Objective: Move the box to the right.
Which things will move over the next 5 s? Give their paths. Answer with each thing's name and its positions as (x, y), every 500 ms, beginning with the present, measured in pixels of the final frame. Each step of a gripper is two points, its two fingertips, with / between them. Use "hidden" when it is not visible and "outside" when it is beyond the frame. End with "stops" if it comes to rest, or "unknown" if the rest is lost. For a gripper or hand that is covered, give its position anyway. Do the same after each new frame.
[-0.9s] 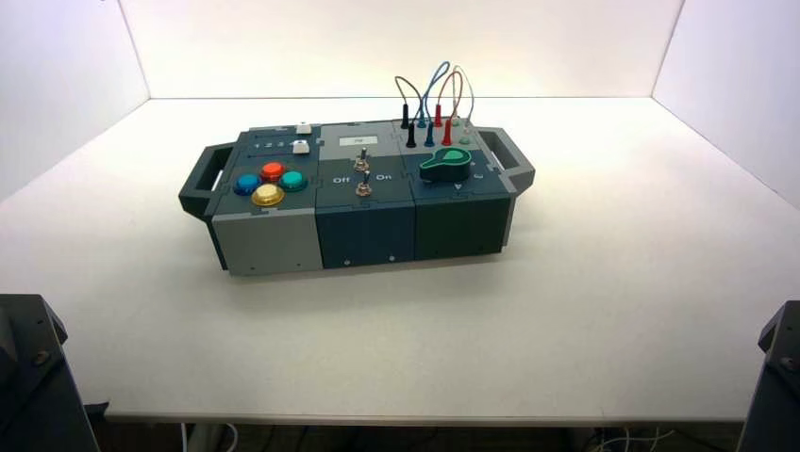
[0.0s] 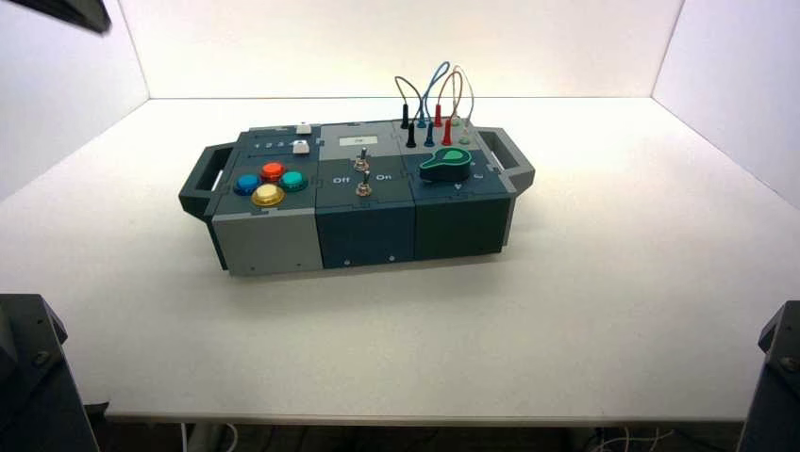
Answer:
grey and blue control box with buttons and wires: (359, 194) (359, 194) (359, 194) (359, 194) (367, 192) (376, 191) (386, 190) (458, 195) (488, 200) stops
robot's left gripper: (76, 22)/(76, 22) (146, 89)/(146, 89) (197, 126)/(197, 126) (222, 158)/(222, 158) (219, 164)/(219, 164) (229, 170)/(229, 170) (270, 154)/(270, 154) (335, 144)/(335, 144) (366, 131)/(366, 131) (406, 133)/(406, 133) (378, 108)/(378, 108)

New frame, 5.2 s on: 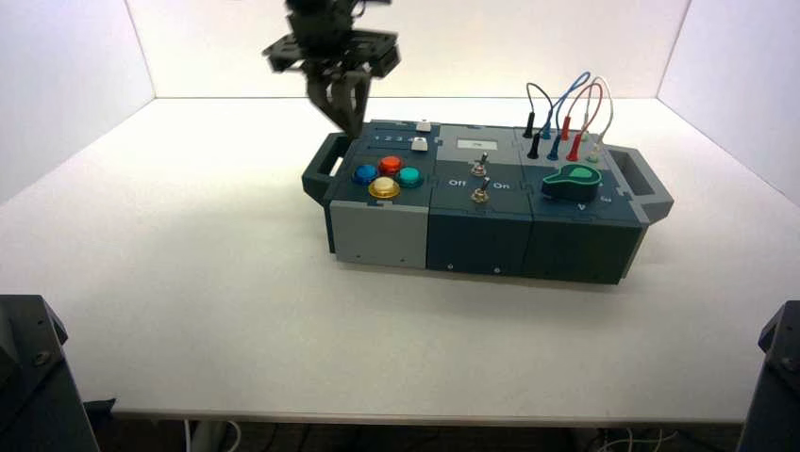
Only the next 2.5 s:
grey and blue control box with buttons and wires: (482, 200) (482, 200) (483, 200) (491, 200) (524, 203) (555, 206)
robot's left gripper: (360, 133)/(360, 133) (295, 112)/(295, 112) (297, 142)/(297, 142) (323, 159)/(323, 159) (367, 160)/(367, 160) (373, 158)/(373, 159)

